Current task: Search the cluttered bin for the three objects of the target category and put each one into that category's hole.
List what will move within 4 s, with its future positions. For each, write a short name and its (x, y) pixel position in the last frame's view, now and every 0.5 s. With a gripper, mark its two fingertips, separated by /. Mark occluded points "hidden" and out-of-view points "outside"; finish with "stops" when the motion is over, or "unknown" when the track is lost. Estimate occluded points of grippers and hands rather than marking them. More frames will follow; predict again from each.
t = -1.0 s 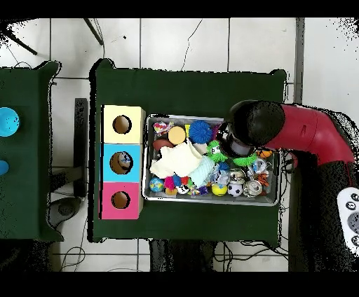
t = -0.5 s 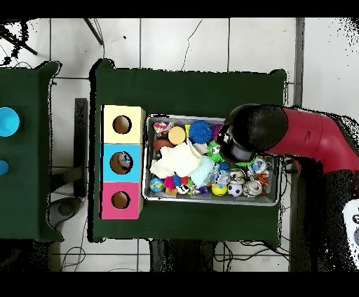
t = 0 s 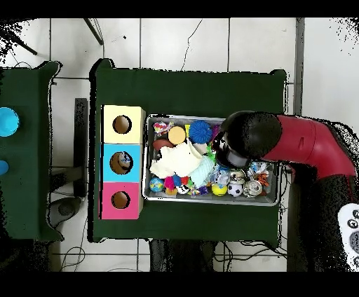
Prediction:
gripper: (226, 149)/(239, 154) (223, 157)/(235, 162) (215, 157)/(227, 162) (204, 154)/(216, 157) (202, 151)/(213, 153) (204, 146)/(214, 149) (204, 141)/(214, 143) (216, 136)/(226, 139) (231, 124)/(242, 128)

